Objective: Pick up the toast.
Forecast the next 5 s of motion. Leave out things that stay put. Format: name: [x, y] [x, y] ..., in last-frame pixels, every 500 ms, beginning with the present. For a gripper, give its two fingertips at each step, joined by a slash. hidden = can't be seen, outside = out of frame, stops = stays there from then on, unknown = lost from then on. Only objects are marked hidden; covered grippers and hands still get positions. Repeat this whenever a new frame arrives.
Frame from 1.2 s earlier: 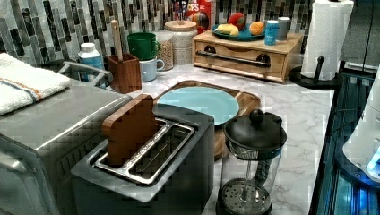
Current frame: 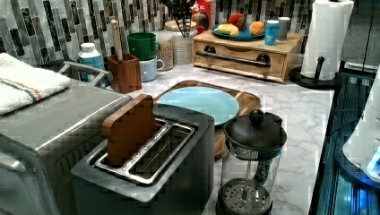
black gripper with blue fingertips: [183, 37]/[188, 37] [169, 44]/[181, 44] [146, 49]/[176, 47] [109, 49]/[157, 50] [83, 53]/[133, 57] [84, 75]/[130, 77] [94, 94]/[134, 98] [105, 108]/[134, 114] [118, 114]/[129, 118] [121, 117]/[132, 120] [127, 111]/[137, 113]

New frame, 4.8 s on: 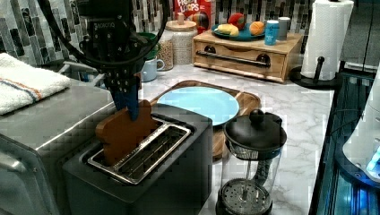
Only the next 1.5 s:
brown toast slice: [126, 141] [131, 122] [133, 82] [122, 26]
black gripper with blue fingertips: [124, 117]/[134, 120] [131, 96]/[141, 98] [134, 55]/[145, 56] [125, 5]/[136, 7]

